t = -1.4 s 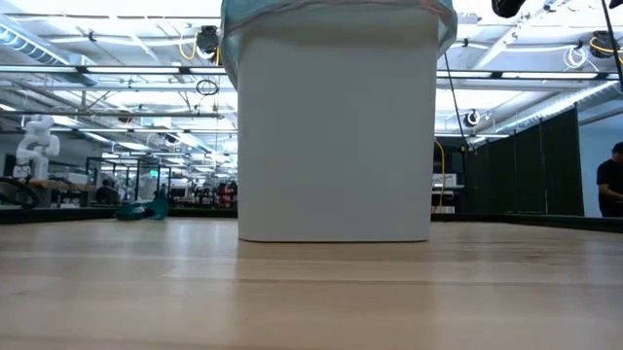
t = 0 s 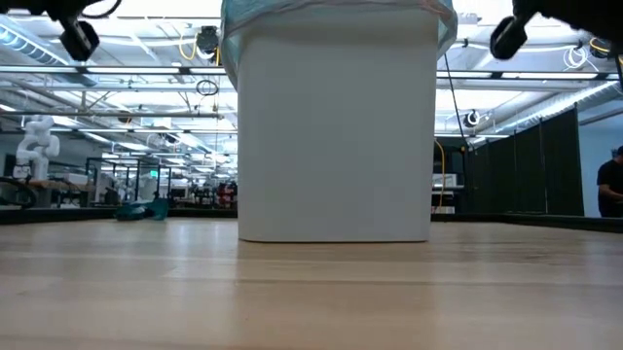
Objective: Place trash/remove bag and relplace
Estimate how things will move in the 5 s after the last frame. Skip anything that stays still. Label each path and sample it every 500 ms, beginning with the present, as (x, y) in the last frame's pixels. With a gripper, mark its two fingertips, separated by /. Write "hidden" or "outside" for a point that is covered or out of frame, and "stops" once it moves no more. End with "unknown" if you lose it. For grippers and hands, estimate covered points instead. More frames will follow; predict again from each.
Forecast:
robot's left gripper: outside outside (123, 16)/(123, 15) (134, 41)/(134, 41) (139, 46)/(139, 46) (141, 51)/(141, 51) stops
robot's right gripper: outside outside (485, 14)/(485, 14) (478, 37)/(478, 37) (474, 56)/(474, 56) (494, 17)/(494, 17) (505, 19)/(505, 20) (499, 38)/(499, 38) (496, 53)/(496, 53) stops

